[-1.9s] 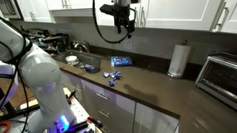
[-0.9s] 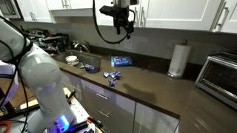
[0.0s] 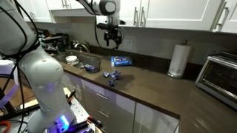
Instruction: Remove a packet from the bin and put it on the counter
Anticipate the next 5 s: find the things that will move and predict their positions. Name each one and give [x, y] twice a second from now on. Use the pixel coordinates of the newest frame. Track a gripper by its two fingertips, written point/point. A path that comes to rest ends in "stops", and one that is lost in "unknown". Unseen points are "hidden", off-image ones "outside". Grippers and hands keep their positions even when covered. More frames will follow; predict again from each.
black mesh bin: [91, 65] [91, 65] [91, 65] [91, 65] [91, 65] [93, 65] [95, 66] [97, 66] [98, 66] [100, 66] [101, 66]
blue snack packet: [89, 67] [89, 67] [89, 67] [89, 67] [89, 67] [91, 68] [93, 68] [95, 68] [97, 69] [99, 69] [99, 68]
blue snack packet: [91, 68] [91, 68] [91, 68] [91, 68] [91, 68] [92, 68] [95, 69] [97, 69] [98, 69] [100, 69] [101, 69]
gripper: [117, 49]/[108, 46] [110, 52]/[101, 50] [105, 55]/[96, 52] [98, 58]/[90, 56] [100, 58]/[92, 56] [96, 62]/[89, 59] [100, 66]/[93, 64] [102, 67]/[95, 66] [105, 66]/[97, 66] [110, 66]/[102, 67] [106, 64]/[99, 64]

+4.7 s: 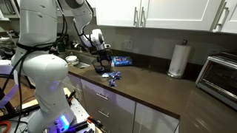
blue snack packet: [100, 68] [99, 68] [99, 68] [99, 68] [98, 68] [97, 68] [97, 68] [97, 66] [98, 60] [103, 56] [107, 55]
gripper: [110, 65]/[102, 66] [103, 64]/[95, 64] [102, 65]/[95, 64] [101, 66]/[93, 63] [100, 68]/[92, 65] [97, 70]/[93, 68] [96, 70]/[93, 69] [95, 69]/[94, 68] [96, 65]/[96, 64] [103, 61]/[102, 61] [106, 60]/[106, 60]

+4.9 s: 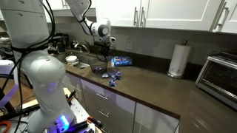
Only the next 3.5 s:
blue snack packet: [106, 54] [112, 58] [118, 62] [123, 65] [124, 71] [122, 76] stops
gripper: [106, 60]/[105, 60] [111, 63]/[111, 62] [120, 64]/[119, 64] [125, 66]/[124, 65] [125, 72]/[124, 72] [124, 75]/[121, 74] [121, 68]/[115, 65] [117, 65]/[110, 62]

